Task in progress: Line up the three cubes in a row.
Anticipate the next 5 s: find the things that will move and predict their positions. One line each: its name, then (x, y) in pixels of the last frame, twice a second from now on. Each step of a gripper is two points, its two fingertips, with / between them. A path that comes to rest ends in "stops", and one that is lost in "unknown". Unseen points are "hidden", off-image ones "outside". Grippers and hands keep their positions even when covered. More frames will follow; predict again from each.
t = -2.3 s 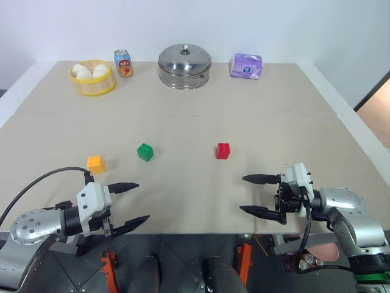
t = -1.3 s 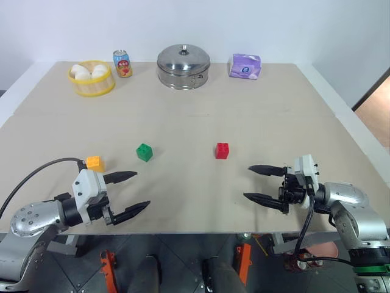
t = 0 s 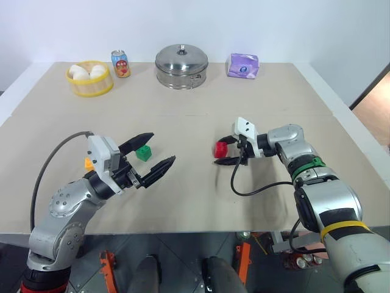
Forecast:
red cube: (221, 150) (219, 150) (218, 151) (225, 157) (228, 174) (225, 184) stops
green cube: (143, 153) (141, 153) (141, 153) (141, 153) (140, 153) (140, 153) (140, 153) (140, 153) (139, 152) (140, 153) (150, 161)
left gripper: (154, 134)/(175, 156) (156, 136)/(176, 159) (156, 134)/(177, 158) (158, 141)/(176, 168) (161, 154)/(173, 184) (162, 157)/(172, 187) (162, 156)/(173, 185) (142, 140)/(159, 160) (134, 140)/(155, 154) (135, 146)/(153, 154) (148, 155)/(161, 162)
right gripper: (217, 142)/(214, 162) (216, 143)/(213, 156) (215, 144)/(212, 155) (222, 148)/(220, 161) (223, 165)/(225, 179) (219, 175)/(222, 190) (216, 174)/(222, 195) (213, 146)/(218, 175) (206, 130)/(209, 160) (204, 126)/(204, 156) (209, 132)/(210, 161)

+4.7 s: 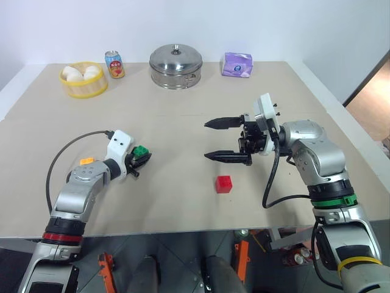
green cube: (140, 154) (160, 167) (185, 184) (187, 186) stops
yellow cube: (90, 166) (90, 166) (90, 166) (90, 166) (90, 166) (90, 166) (90, 166) (90, 166) (107, 172) (128, 179) (150, 187)
left gripper: (136, 148)/(152, 153) (161, 161)/(171, 171) (191, 178)/(194, 192) (194, 180)/(197, 193) (194, 181)/(197, 195) (191, 174)/(196, 200) (105, 124)/(132, 131) (71, 156)/(103, 151) (96, 165)/(118, 167) (124, 172)/(137, 180) (152, 179)/(156, 193)
right gripper: (204, 125)/(204, 155) (214, 138)/(216, 168) (227, 154)/(232, 185) (227, 155)/(231, 186) (227, 155)/(231, 186) (226, 150)/(230, 181) (201, 113)/(202, 145) (189, 117)/(194, 148) (198, 123)/(201, 155) (209, 130)/(212, 161) (221, 136)/(222, 167)

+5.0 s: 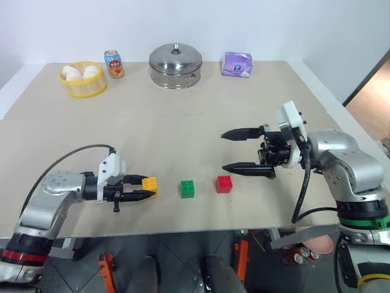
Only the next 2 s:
left gripper: (152, 179)/(156, 193) (153, 181)/(157, 195) (157, 181)/(158, 203) (160, 167)/(163, 195) (120, 126)/(143, 136)
right gripper: (221, 136)/(222, 167) (226, 141)/(227, 173) (225, 145)/(229, 179) (229, 147)/(232, 179) (249, 129)/(235, 145)

